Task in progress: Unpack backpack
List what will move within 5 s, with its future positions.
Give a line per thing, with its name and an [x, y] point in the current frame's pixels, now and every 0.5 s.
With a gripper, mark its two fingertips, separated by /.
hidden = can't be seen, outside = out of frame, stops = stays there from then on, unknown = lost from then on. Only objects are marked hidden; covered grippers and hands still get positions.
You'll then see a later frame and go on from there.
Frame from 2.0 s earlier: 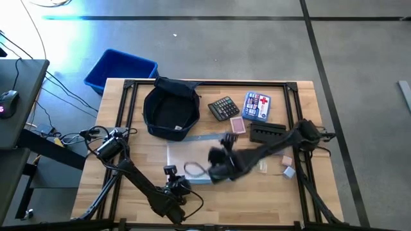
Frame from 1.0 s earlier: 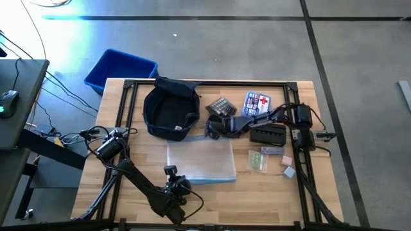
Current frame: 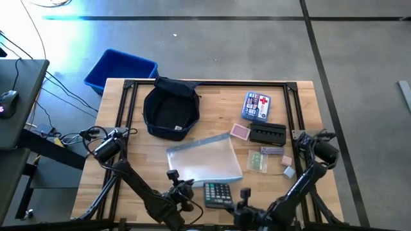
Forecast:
black calculator: [218, 195] [212, 184] [206, 172] [203, 167] [202, 165] stops
robot's left gripper: [193, 180]/[193, 180] [195, 185]/[195, 185] [200, 192]/[200, 192] [200, 192]/[200, 192] stops
robot's right gripper: [225, 207]/[225, 206] [218, 180]/[218, 179] [208, 179]/[209, 176] [209, 200]/[209, 192] [229, 189]/[231, 185] [209, 175]/[209, 174] [218, 197]/[218, 197] [233, 174]/[236, 169] [239, 175]/[242, 168] [233, 172]/[236, 166] [236, 164]/[236, 163]

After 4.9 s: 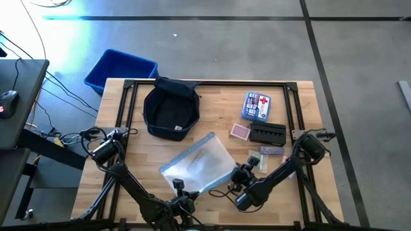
black calculator: [200, 162] [205, 172] [201, 158] [204, 153] [204, 153] [204, 153] [204, 153] [205, 153] [202, 156] [196, 162] [187, 166]
translucent zip pouch with blue edges: [199, 165] [202, 169] [195, 161] [199, 158] [200, 158] [200, 158] [200, 158] [201, 158] [199, 163] [194, 170] [187, 175]
small clear bag with green contents: [258, 162] [258, 162] [258, 162] [258, 162] [258, 162] [258, 161] [250, 168] [230, 190] [214, 188] [205, 166] [196, 163]
robot's left gripper: [199, 193]/[199, 193] [189, 178]/[189, 178] [185, 181]/[185, 181] [188, 179]/[188, 179] [188, 179]/[188, 179] [189, 179]/[189, 179] [188, 179]/[188, 179] [189, 179]/[189, 179] [194, 185]/[194, 185] [200, 195]/[200, 195] [199, 196]/[199, 196]
robot's right gripper: [235, 164]/[236, 163] [232, 158]/[232, 158] [230, 158]/[230, 158] [230, 164]/[231, 160] [242, 171]/[247, 164] [248, 162]/[255, 157] [249, 163]/[250, 162] [221, 204]/[221, 204] [212, 186]/[212, 186] [208, 167]/[208, 167] [199, 165]/[203, 157]

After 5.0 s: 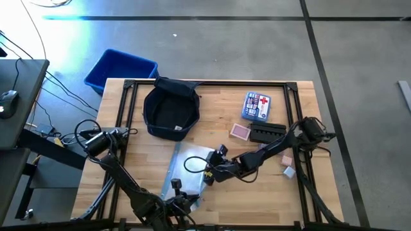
black calculator: [187, 166] [186, 164] [186, 164] [187, 163] [189, 164] [193, 167] [197, 171] [199, 167] [198, 159] [197, 154] [197, 154]
translucent zip pouch with blue edges: [187, 175] [187, 173] [186, 172] [186, 171] [187, 170] [189, 169] [192, 168] [194, 166] [196, 162] stops
small clear bag with green contents: [196, 163] [195, 160] [195, 160] [196, 159] [198, 160] [202, 163] [207, 165] [209, 162] [211, 155] [211, 151] [211, 151]
robot's left gripper: [199, 196]/[199, 196] [193, 194]/[193, 194] [190, 192]/[190, 192] [190, 192]/[190, 192] [190, 192]/[190, 192] [191, 189]/[191, 189] [180, 179]/[180, 179] [182, 181]/[182, 181] [185, 181]/[185, 181] stops
robot's right gripper: [199, 165]/[203, 157] [210, 184]/[212, 176] [219, 173]/[220, 169] [221, 160]/[224, 156] [216, 161]/[221, 152] [218, 159]/[218, 158] [222, 165]/[222, 165] [223, 163]/[224, 163] [235, 176]/[237, 172] [266, 185]/[269, 181] [279, 166]/[283, 159]

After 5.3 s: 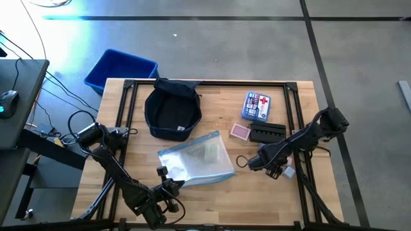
black calculator: [197, 154] [197, 154] [197, 154] [197, 154] [197, 154] [197, 154] [197, 154] [197, 154] [196, 155] [187, 156] [185, 157]
translucent zip pouch with blue edges: [196, 160] [196, 160] [196, 160] [196, 160] [196, 160] [196, 160] [196, 160] [196, 160] [195, 161] [185, 163] [183, 163]
small clear bag with green contents: [211, 151] [211, 151] [211, 151] [211, 151] [211, 151] [211, 151] [211, 151] [211, 152] [210, 153] [197, 149] [194, 148]
small pink block: [286, 161] [273, 164] [260, 168] [247, 171] hidden hidden hidden [210, 194] hidden hidden hidden
robot's right gripper: [282, 168]/[288, 157] [285, 167]/[290, 159] [256, 174]/[257, 171] [227, 196]/[227, 195] [245, 183]/[246, 175] [248, 174]/[247, 164] [242, 183]/[242, 179] [211, 196]/[212, 192] [189, 184]/[189, 180] [177, 174]/[178, 168] [179, 181]/[179, 174]

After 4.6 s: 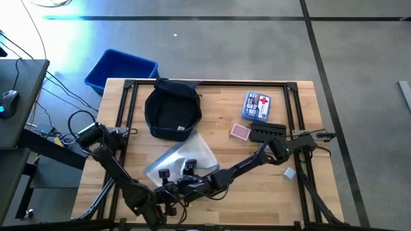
robot's left gripper: [186, 185]/[186, 185] [186, 186]/[186, 186] [186, 185]/[186, 185] [186, 186]/[186, 186] [186, 185]/[186, 185] [186, 186]/[186, 186] [186, 186]/[186, 186] [186, 186]/[186, 186] [186, 187]/[186, 187] [186, 187]/[186, 187] [191, 193]/[191, 193]
robot's right gripper: [176, 176]/[177, 169] [182, 185]/[182, 178] [228, 200]/[228, 192] [279, 174]/[280, 170] [292, 169]/[292, 169] [285, 173]/[285, 173] [249, 168]/[249, 168] [227, 181]/[232, 171] [227, 178]/[233, 167] [217, 190]/[219, 184] [193, 180]/[196, 174]

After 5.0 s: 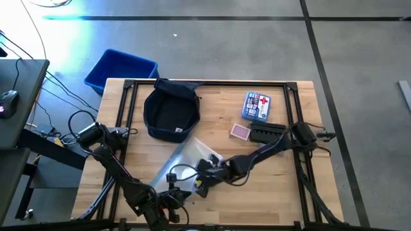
black calculator: [186, 161] [181, 164] [177, 164] stops
translucent zip pouch with blue edges: [186, 170] [182, 174] stops
small clear bag with green contents: [193, 152] [189, 155] [184, 155] stops
robot's left gripper: [191, 193]/[191, 193] [190, 193]/[190, 193] [190, 195]/[190, 195] [189, 195]/[189, 195] [190, 194]/[190, 194] [190, 194]/[190, 194] [190, 194]/[190, 194] [190, 194]/[190, 194] [190, 194]/[190, 194] [191, 199]/[191, 199] [156, 197]/[156, 197]
robot's right gripper: [193, 180]/[196, 174] [179, 191]/[180, 185] [174, 186]/[177, 174] [193, 202]/[195, 186] [222, 192]/[227, 179] [221, 194]/[221, 179] [218, 192]/[215, 177] [216, 188]/[213, 175] [210, 196]/[210, 188] [196, 191]/[197, 183] [186, 197]/[187, 189]

